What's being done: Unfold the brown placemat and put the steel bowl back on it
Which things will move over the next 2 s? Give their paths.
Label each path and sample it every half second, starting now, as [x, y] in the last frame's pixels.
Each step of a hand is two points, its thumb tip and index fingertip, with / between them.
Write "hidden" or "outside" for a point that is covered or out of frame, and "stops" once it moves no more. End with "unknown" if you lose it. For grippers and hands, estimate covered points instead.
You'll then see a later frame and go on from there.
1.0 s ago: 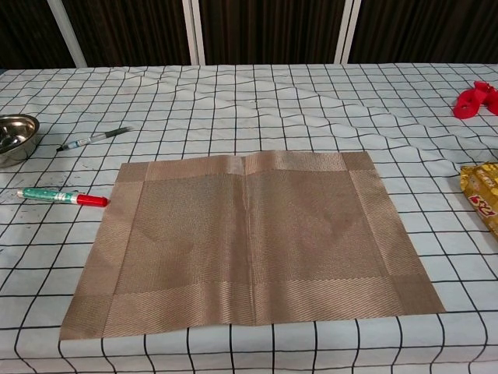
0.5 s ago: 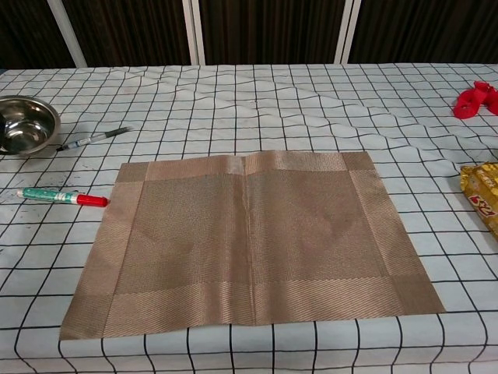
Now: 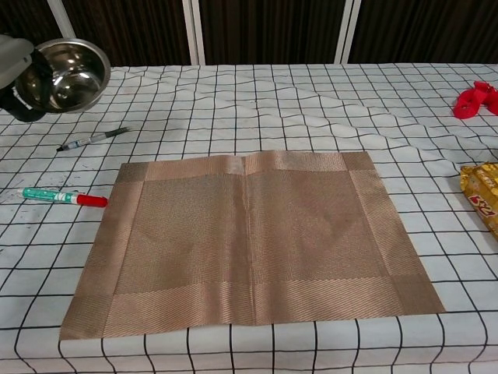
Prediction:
steel bowl: [64, 76] [198, 156] [218, 182] [222, 190] [222, 190]
left robot hand: [40, 115]/[42, 104] [158, 187]/[166, 176] [182, 208]/[187, 198] [161, 198]/[195, 137] [64, 151]/[94, 50]

